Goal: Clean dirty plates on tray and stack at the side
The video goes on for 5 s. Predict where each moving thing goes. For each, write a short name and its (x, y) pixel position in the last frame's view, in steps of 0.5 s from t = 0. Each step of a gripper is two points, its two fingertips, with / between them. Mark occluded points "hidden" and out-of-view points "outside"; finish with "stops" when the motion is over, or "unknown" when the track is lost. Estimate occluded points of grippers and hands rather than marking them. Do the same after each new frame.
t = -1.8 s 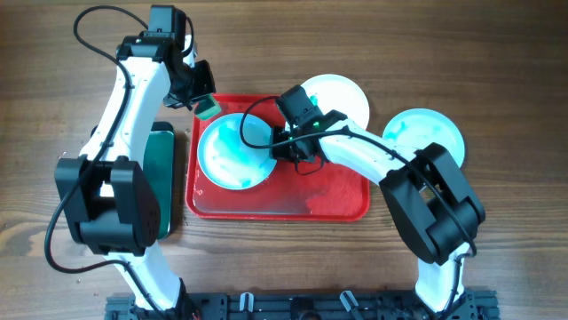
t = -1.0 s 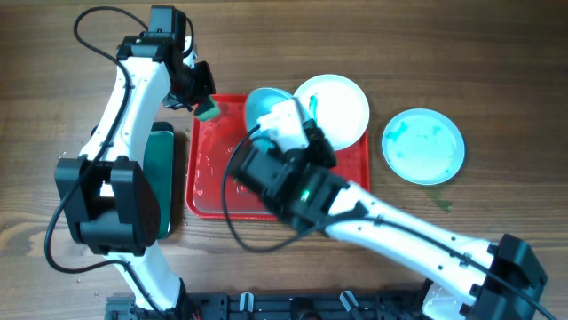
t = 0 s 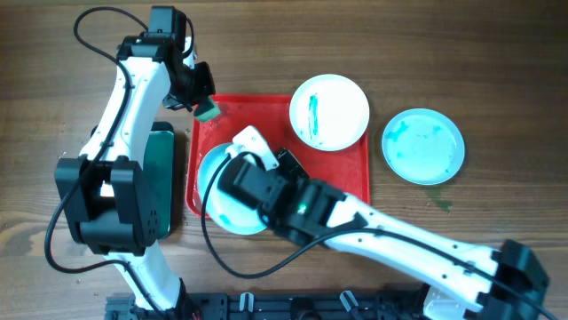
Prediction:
light blue plate: (238, 188) (304, 173) (370, 158) (423, 146) stops
white plate: (329, 112) (329, 112) (329, 112) (329, 112) (324, 118) (302, 144) (296, 150) (294, 162) (251, 140) stops
green sponge: (206, 108) (206, 109) (206, 110) (206, 110) (206, 110) (206, 110) (206, 110) (206, 110) (206, 120) (216, 127) (238, 148)
robot's left gripper: (204, 97)/(205, 97) (204, 99)/(205, 99) (204, 99)/(205, 99) (204, 99)/(205, 99) (204, 99)/(205, 99) (204, 99)/(205, 99) (204, 99)/(205, 99) (204, 99)/(205, 99) (205, 109)/(205, 109) (222, 117)/(222, 117) (237, 131)/(237, 131)
robot's right gripper: (268, 159)/(268, 159) (429, 102)/(430, 103) (468, 153)/(469, 153) (406, 106)/(422, 114) (357, 137)/(365, 140) (332, 158)/(339, 157) (319, 130)/(331, 124) (331, 154)/(331, 154) (290, 138)/(294, 138) (290, 142)/(290, 142) (290, 141)/(290, 141)

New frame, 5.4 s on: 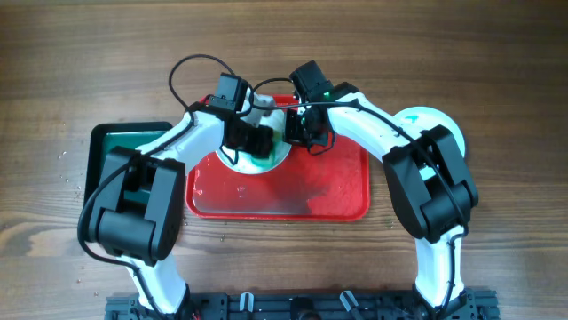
white plate: (252, 137) (250, 141) (249, 144) (248, 145) (246, 145) (234, 149) (232, 154) (229, 154) (231, 159) (235, 150) (272, 120)
green sponge: (264, 151) (243, 154) (231, 154) (230, 150) (243, 153) (234, 141) (250, 163) (226, 155) (215, 159) (206, 115) (211, 117)
robot's left gripper: (269, 145)/(269, 145) (221, 141)/(221, 141) (262, 163)/(262, 163) (239, 117)/(239, 117) (248, 153)/(249, 153) (228, 125)/(229, 125) (252, 172)/(252, 172) (216, 130)/(217, 129) (217, 160)/(217, 160) (218, 99)/(218, 99) (208, 107)/(208, 107)
robot's right gripper: (290, 141)/(290, 141) (286, 142)/(286, 142) (287, 142)/(287, 143) (288, 140)/(289, 140) (285, 143)/(285, 143) (272, 146)/(273, 146) (269, 152)/(269, 152) (269, 149)/(270, 149) (269, 151)/(269, 151) (274, 151)/(274, 151) (315, 115)/(315, 115)

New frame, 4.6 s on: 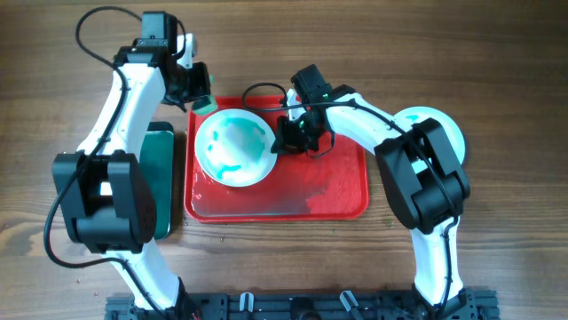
white plate: (236, 148) (281, 113) (299, 105) (310, 101) (336, 103) (381, 124) (424, 146) stops
green sponge: (203, 103) (213, 120) (214, 120) (214, 120) (214, 120) (214, 120) (205, 125) (135, 158) (130, 186) (120, 180) (120, 180)
robot's left gripper: (205, 91)/(205, 91) (213, 108)/(213, 108) (215, 108)/(215, 108) (215, 108)/(215, 108) (215, 108)/(215, 108) (215, 108)/(215, 108) (214, 108)/(214, 108) (121, 148)/(122, 148) (118, 181)/(135, 160) (86, 148)/(119, 109) (86, 149)/(119, 109)
robot's right gripper: (274, 151)/(275, 151) (321, 108)/(321, 108) (322, 104)/(323, 104) (323, 103)/(323, 103) (346, 108)/(347, 108) (480, 134)/(480, 135) (442, 142)/(470, 165) (378, 111)/(419, 120) (379, 112)/(421, 120) (404, 116)/(455, 119) (434, 127)/(492, 128)

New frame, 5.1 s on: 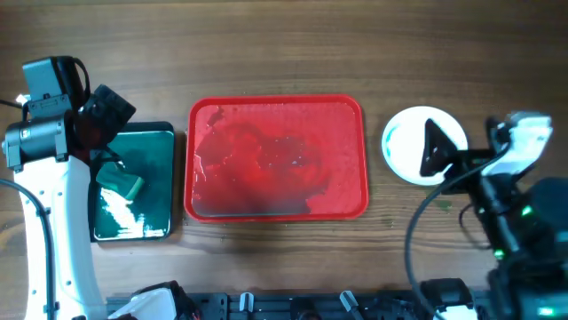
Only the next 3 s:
robot's left gripper: (86, 148)/(119, 109) (86, 148)/(119, 109) (86, 148)/(119, 109) (105, 140)/(146, 104) (138, 151)/(191, 156) (152, 166)/(200, 171) (152, 166)/(200, 171)
robot's right gripper: (428, 120)/(486, 118) (398, 164)/(445, 157) stops

